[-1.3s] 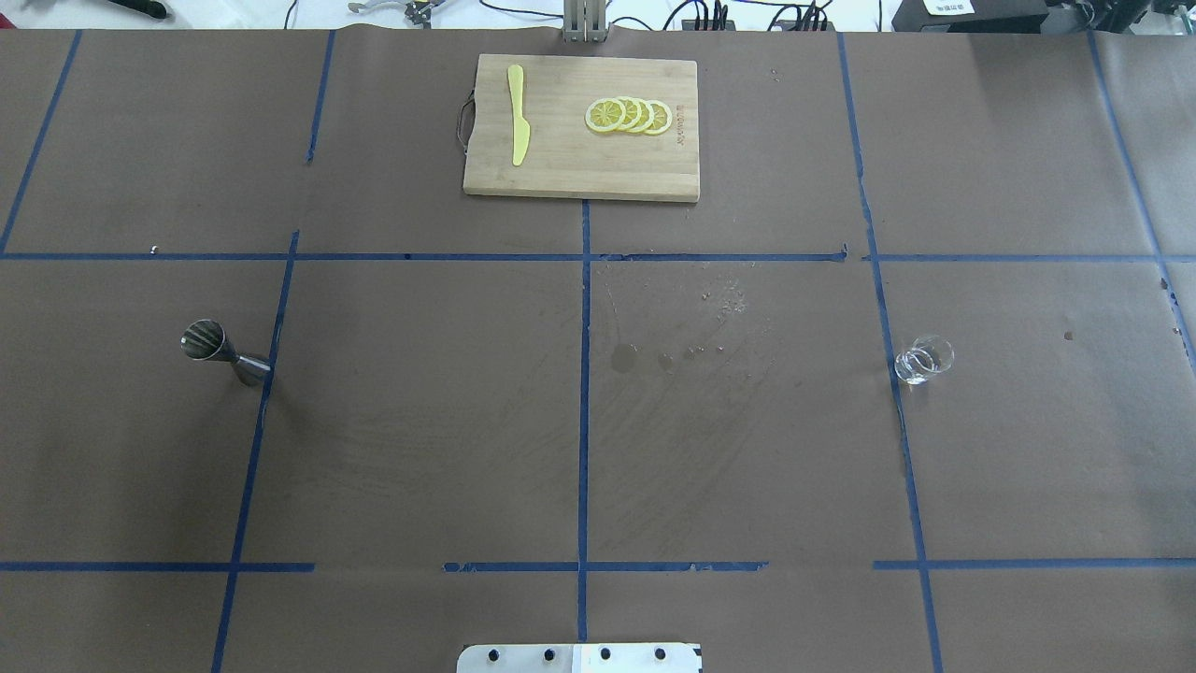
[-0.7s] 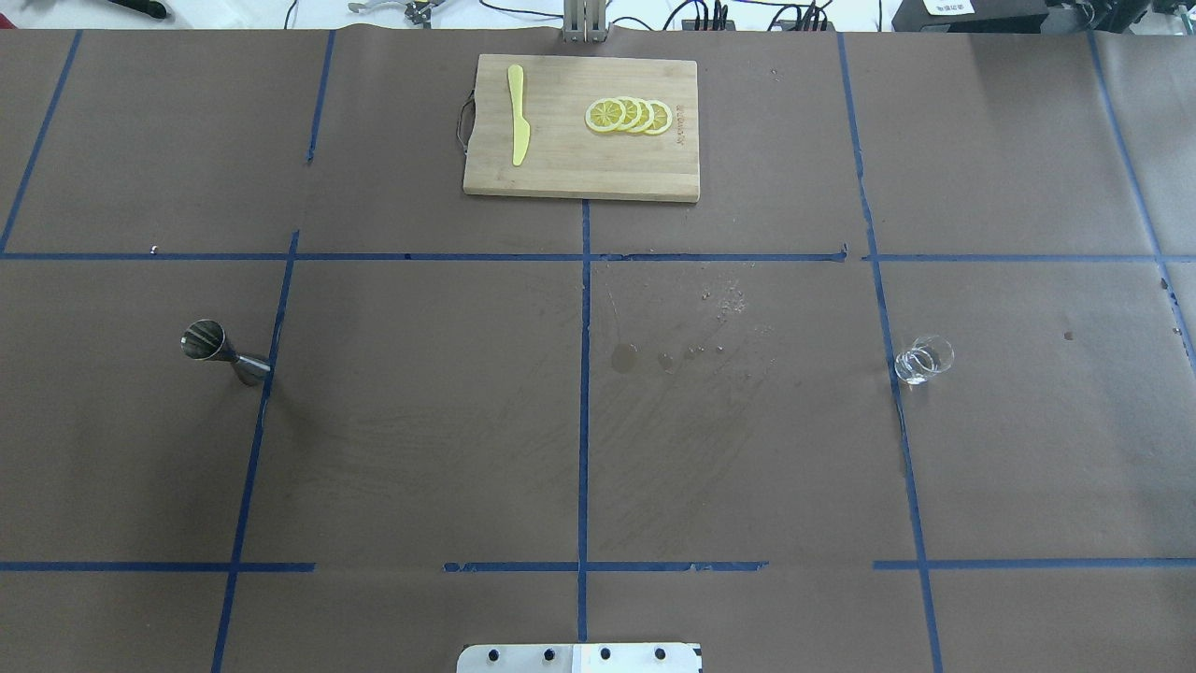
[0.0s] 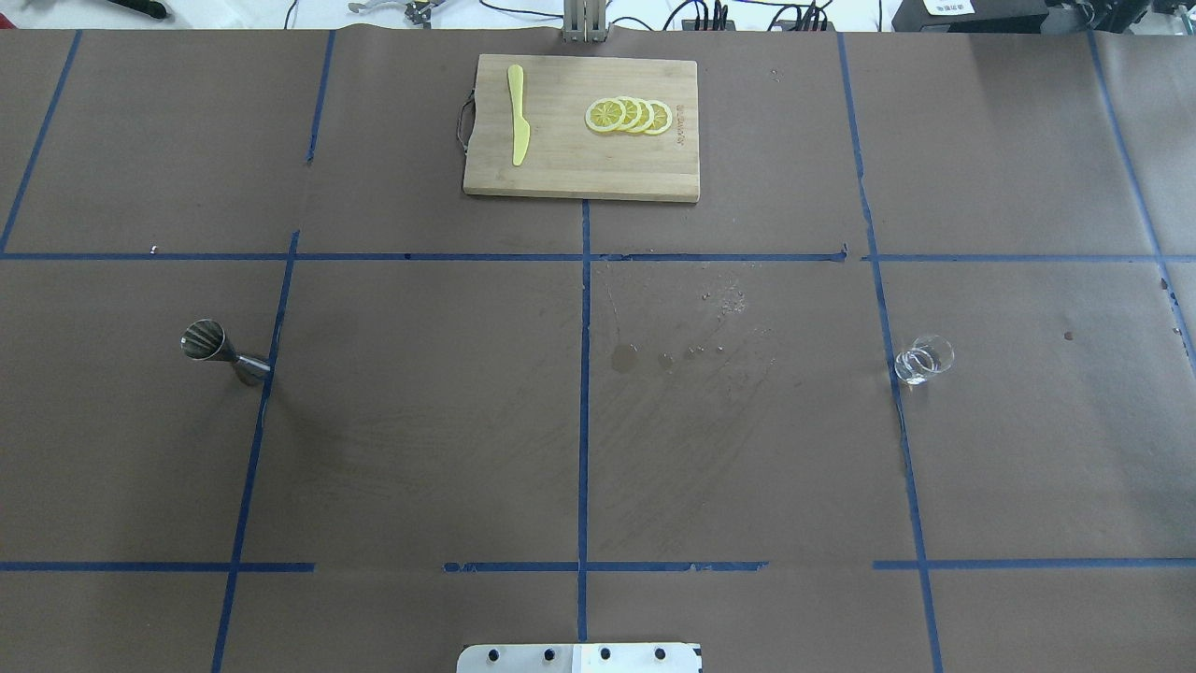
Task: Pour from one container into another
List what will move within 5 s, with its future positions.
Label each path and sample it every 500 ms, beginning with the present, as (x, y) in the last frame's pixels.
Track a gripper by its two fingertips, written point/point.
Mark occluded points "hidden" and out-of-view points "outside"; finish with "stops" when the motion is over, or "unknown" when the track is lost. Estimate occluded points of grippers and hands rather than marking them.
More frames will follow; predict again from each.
robot's left gripper: outside (37, 275)/(111, 271) (116, 352)/(191, 345) (145, 406)/(223, 398) (154, 404)/(233, 396) (193, 387)/(267, 376) (193, 371)/(267, 361) (210, 365)/(281, 354) (207, 351)/(273, 341) stops
robot's right gripper: outside outside outside outside outside outside (1157, 251)/outside (1113, 266)/outside (1082, 278)/(1166, 298) stops

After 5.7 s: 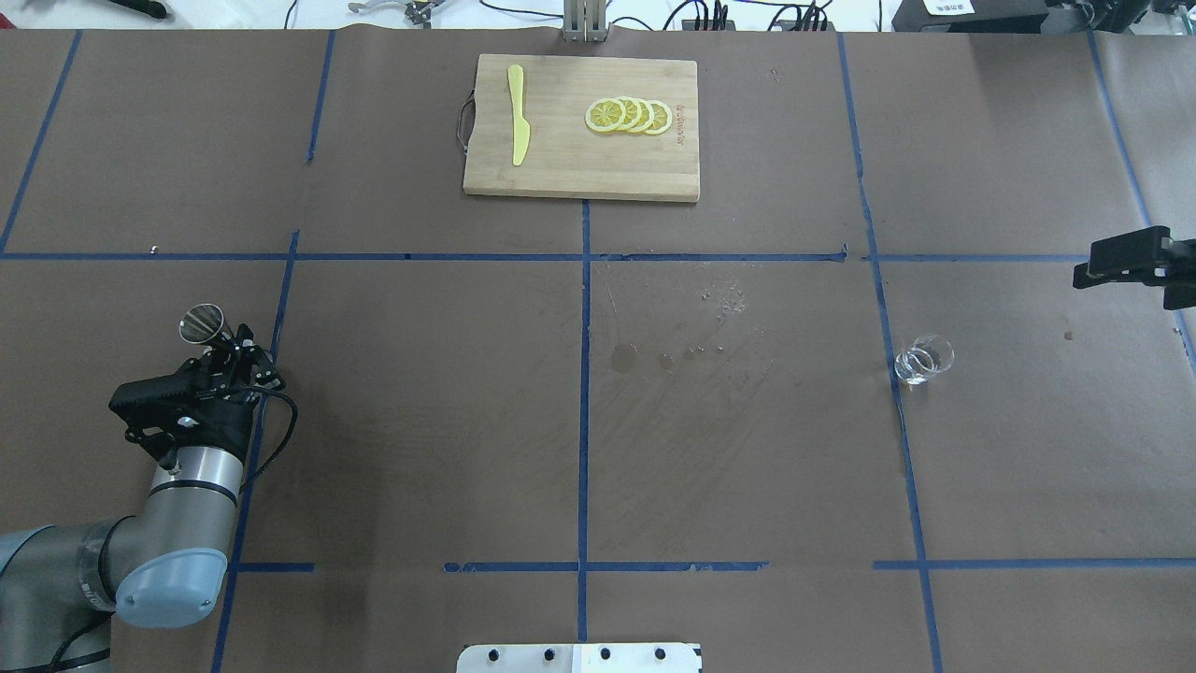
steel double-cone jigger: (226, 342) (238, 305) (255, 282) (265, 268) (284, 260) (305, 259) (310, 254) (307, 248) stops
robot's left gripper: (233, 330)/(249, 326) (239, 289)/(256, 286) (266, 270)/(284, 269) (275, 256)/(293, 257) (293, 247)/(311, 250) (320, 252)/(338, 256) (322, 245)/(340, 249) (320, 240)/(337, 244) (317, 237)/(335, 240) stops
robot's right gripper: (1077, 280)/(1161, 300) (1039, 298)/(1125, 313) (1005, 331)/(1090, 341) (954, 357)/(1038, 363) (939, 363)/(1023, 365) (951, 371)/(1030, 370) (952, 381)/(1028, 377) (935, 388)/(1008, 381) (917, 388)/(989, 378) (900, 380)/(972, 370) (904, 371)/(975, 361)

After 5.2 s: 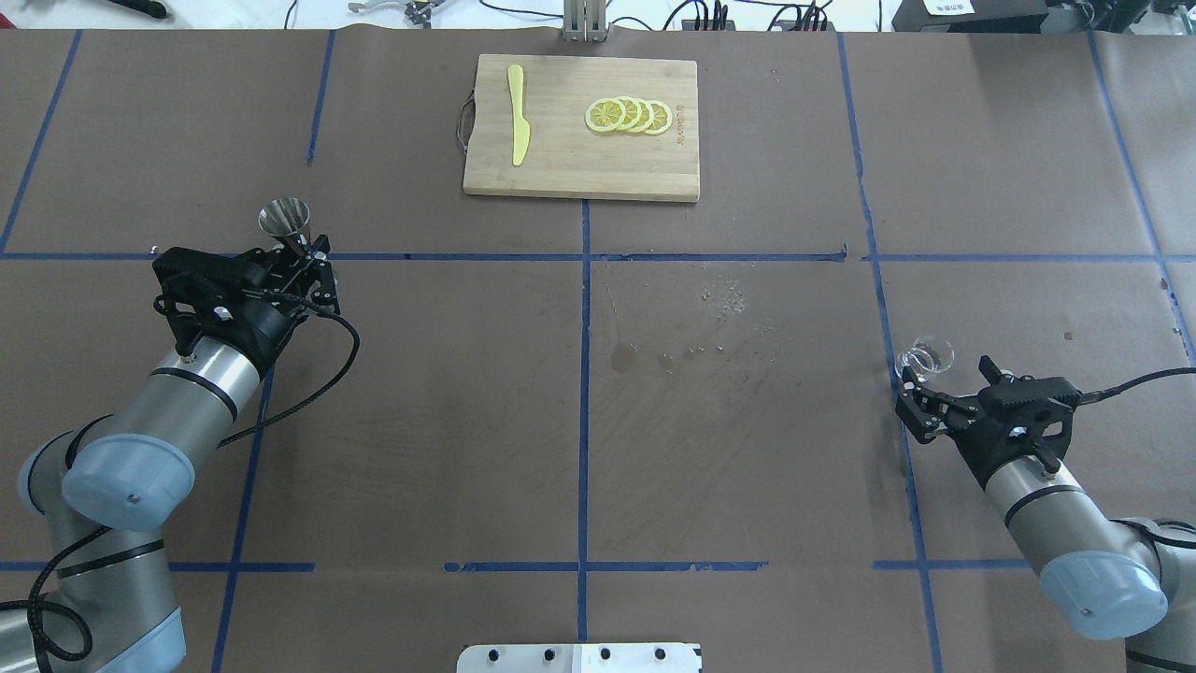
steel double-cone jigger: (301, 243) (300, 243) (299, 241) (299, 240) (299, 239) (299, 237) (299, 237) (299, 237) (299, 237) (308, 237) (355, 240)
small clear glass beaker: (923, 361) (923, 361) (923, 361) (923, 361) (923, 361) (923, 361) (923, 361) (923, 361) (922, 359) (923, 346) (924, 316)
robot's left gripper: (309, 236)/(326, 240) (305, 236)/(322, 239) (306, 236)/(323, 240) (306, 235)/(323, 239) (306, 233)/(323, 236) (307, 232)/(324, 236) (306, 232)/(324, 235) (307, 232)/(324, 235) (306, 231)/(324, 235) (307, 231)/(324, 235) (357, 236)/(374, 240)
robot's right gripper: (911, 368)/(981, 359) (875, 360)/(942, 348) (874, 357)/(941, 346) (879, 354)/(946, 343) (884, 350)/(951, 340) (884, 349)/(950, 339) (883, 349)/(948, 338) (883, 349)/(943, 339) (884, 348)/(939, 339) (891, 340)/(926, 335) (891, 312)/(926, 305)

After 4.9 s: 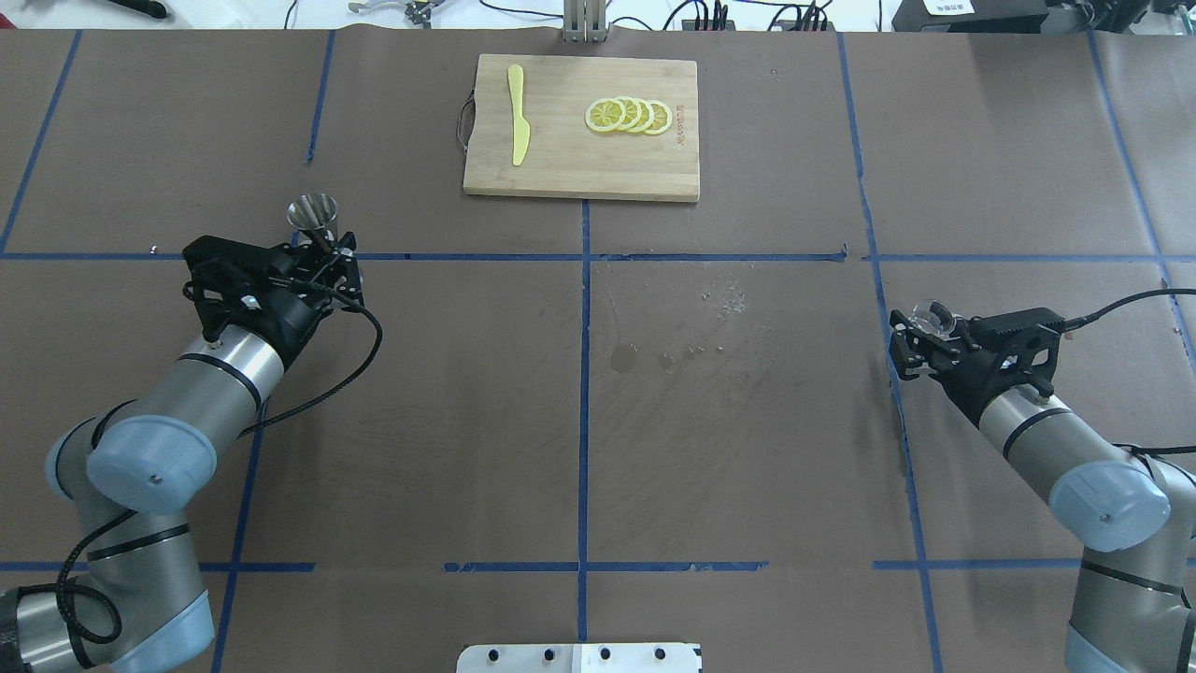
steel double-cone jigger: (327, 237) (441, 248) (529, 257) (578, 271) (620, 284) (649, 292) (662, 291) hidden hidden hidden hidden
small clear glass beaker: (927, 322) (911, 296) (868, 256) (829, 211) (789, 183) (770, 191) (746, 212) (731, 226) (719, 235) (720, 231) (723, 225)
robot's left gripper: (335, 233)/(352, 237) (448, 241)/(464, 247) (533, 253)/(549, 261) (579, 270)/(593, 279) (618, 287)/(632, 296) (649, 293)/(663, 302) (661, 293)/(675, 303) (671, 294)/(685, 303) stops
robot's right gripper: (892, 317)/(927, 311) (883, 296)/(919, 282) (834, 253)/(870, 235) (803, 204)/(843, 181) (763, 172)/(804, 145) (750, 190)/(791, 161) (730, 219)/(769, 190) (707, 230)/(745, 200) (700, 238)/(736, 207) (703, 234)/(738, 201) (709, 229)/(741, 195)

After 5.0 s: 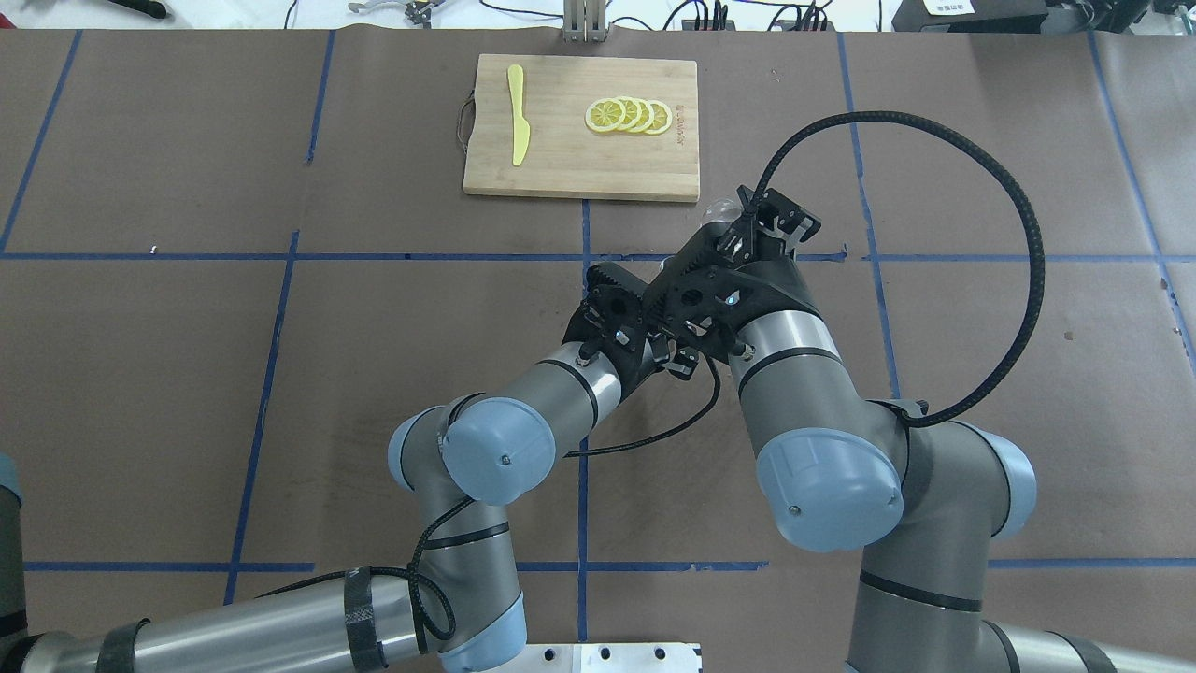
robot's right gripper: (709, 229)/(741, 194) (713, 228)/(742, 192) (711, 231)/(740, 195) (713, 226)/(739, 189) (712, 218)/(736, 180) (714, 212)/(737, 174) (715, 211)/(737, 173) (714, 211)/(736, 172) (709, 210)/(733, 171) (704, 207)/(734, 171) (695, 202)/(732, 169)

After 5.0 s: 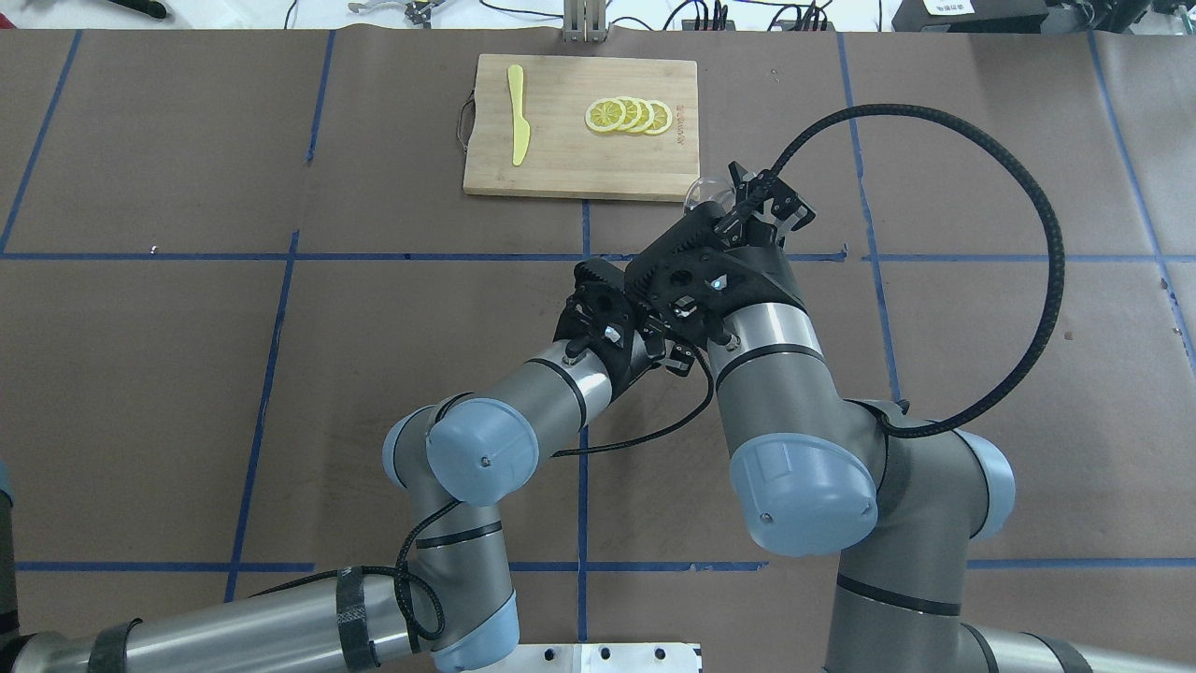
steel double-cone jigger: hidden (638, 284) (596, 270) (493, 245) (375, 223) (230, 219) (185, 252) (187, 292) (211, 327) (227, 351) (230, 353)
small clear glass beaker: (712, 206) (728, 189) (758, 182) (822, 204) (895, 238) (963, 272) (978, 280) stops
robot's left gripper: (676, 292)/(690, 301) (648, 289)/(662, 299) (604, 273)/(618, 282) (487, 235)/(502, 241) (363, 212)/(379, 215) (243, 209)/(259, 209) (183, 241)/(199, 239) (201, 295)/(217, 293) (229, 330)/(245, 330) (235, 334)/(252, 335) (231, 336)/(257, 337)
robot's right gripper: (695, 202)/(733, 169) (698, 184)/(745, 159) (727, 175)/(777, 161) (799, 197)/(847, 194) (885, 232)/(932, 231) (923, 258)/(965, 258) (943, 271)/(982, 271) stops

